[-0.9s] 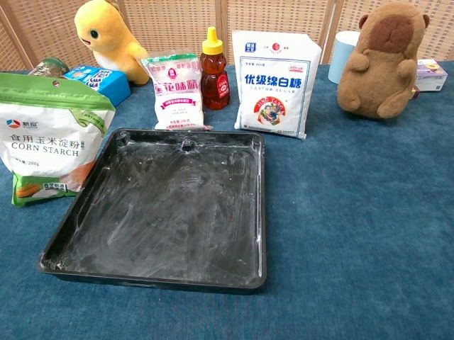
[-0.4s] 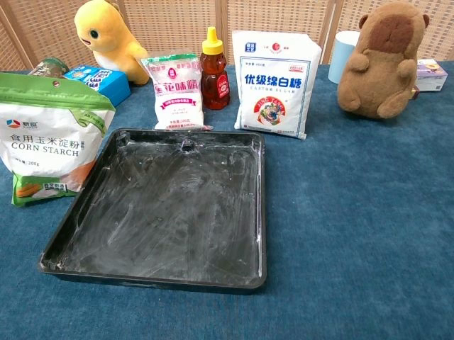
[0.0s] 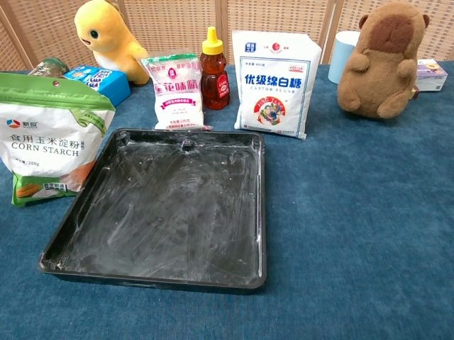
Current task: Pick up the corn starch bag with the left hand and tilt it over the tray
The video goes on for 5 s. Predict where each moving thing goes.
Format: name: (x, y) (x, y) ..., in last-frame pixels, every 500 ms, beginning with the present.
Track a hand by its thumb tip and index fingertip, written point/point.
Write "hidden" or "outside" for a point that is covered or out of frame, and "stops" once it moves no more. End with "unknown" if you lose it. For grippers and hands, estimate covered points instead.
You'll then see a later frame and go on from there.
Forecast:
green and white corn starch bag: (51, 138) (52, 137) (56, 132) (62, 128) (61, 123) (56, 124) (70, 134) (78, 135) (69, 115) (45, 95) (30, 89)
left robot hand: outside outside (54, 193)/(33, 163) (55, 171)/(42, 149) (49, 157)/(43, 131) (37, 126)/(35, 96) (52, 105)/(68, 81) (59, 96)/(86, 76) (39, 86)/(64, 63) (22, 102)/(28, 75) (23, 129)/(12, 101)

